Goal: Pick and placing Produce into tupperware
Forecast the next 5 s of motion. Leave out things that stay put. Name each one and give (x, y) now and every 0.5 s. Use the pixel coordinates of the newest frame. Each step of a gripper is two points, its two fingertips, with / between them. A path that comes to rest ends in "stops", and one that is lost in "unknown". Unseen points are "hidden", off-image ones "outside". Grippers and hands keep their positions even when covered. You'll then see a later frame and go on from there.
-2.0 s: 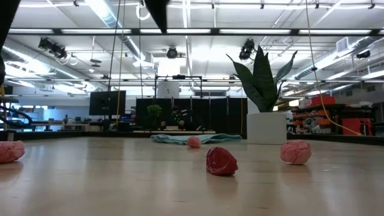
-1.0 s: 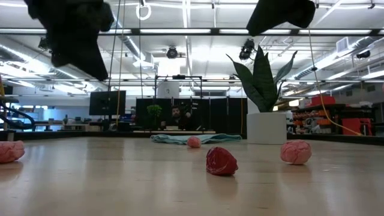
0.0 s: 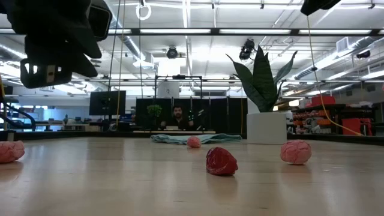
pink wrinkled fruit: (8, 152) (8, 152) (16, 147) (28, 140) (40, 132) hidden hidden hidden hidden hidden hidden
robot's left gripper: (102, 75)/(106, 59) (81, 57)/(79, 47) (11, 98)/outside (27, 149)/outside (31, 153)/(26, 155) outside outside outside outside outside outside
robot's right gripper: (310, 8)/(304, 15) (315, 11)/(308, 18) (315, 12)/(308, 18) (315, 12)/(308, 18) (317, 11)/(310, 17) outside outside outside outside outside outside

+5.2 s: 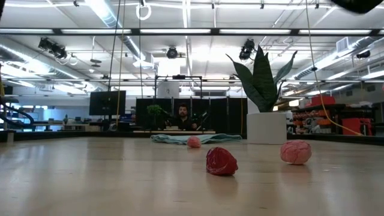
pink wrinkled fruit: (296, 152) (296, 152) (296, 152) (296, 152) (296, 152) (295, 151) (298, 128) (301, 94) hidden hidden hidden
robot's right gripper: outside/(361, 2) outside (276, 82)/(272, 88) (288, 115)/(282, 118) (291, 101)/(283, 107) (300, 132)/(284, 136) (296, 158)/(285, 157) (348, 44)/(342, 50) outside outside (237, 70)/(236, 74)

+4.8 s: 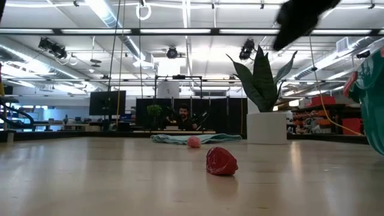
pink wrinkled fruit: (194, 142) (194, 142) (190, 141) (184, 141) (192, 139) hidden hidden hidden hidden hidden hidden
robot's right gripper: (281, 41)/(276, 50) (207, 115)/(210, 115) (193, 142)/(198, 140) (185, 143)/(190, 141) (190, 138)/(190, 137) (290, 36)/(289, 37) outside outside outside outside outside

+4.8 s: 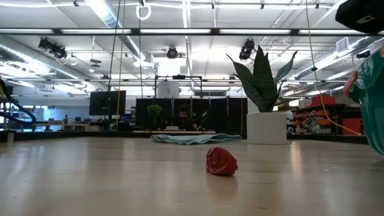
robot's left gripper: outside outside outside (96, 94)/(96, 94) outside outside outside outside outside outside outside
robot's right gripper: outside outside/(375, 74) outside/(377, 75) outside outside outside outside outside (272, 100)/(258, 105) (268, 10)/(252, 43) (227, 119)/(221, 127)

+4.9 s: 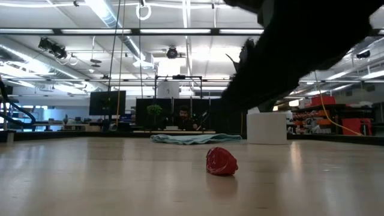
dark red fruit: (221, 161) (219, 159) (235, 105) hidden hidden hidden hidden hidden hidden hidden hidden
robot's right gripper: (229, 96)/(222, 109) (217, 158)/(216, 156) (221, 147)/(220, 147) outside outside outside outside/(354, 7) (325, 12)/(314, 19) (307, 23)/(300, 27) (303, 26)/(297, 30) (303, 26)/(297, 30)

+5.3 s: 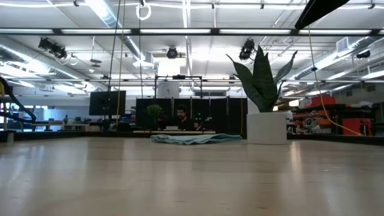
red-orange fruit: hidden hidden (162, 77) (379, 6) hidden hidden hidden hidden hidden hidden hidden
robot's left gripper: outside outside (140, 96)/(140, 96) (379, 15)/(379, 15) outside outside outside outside outside outside (98, 18)/(96, 5)
robot's right gripper: (303, 26)/(297, 30) (303, 26)/(297, 30) (351, 36)/(334, 42) outside outside outside outside outside outside outside outside

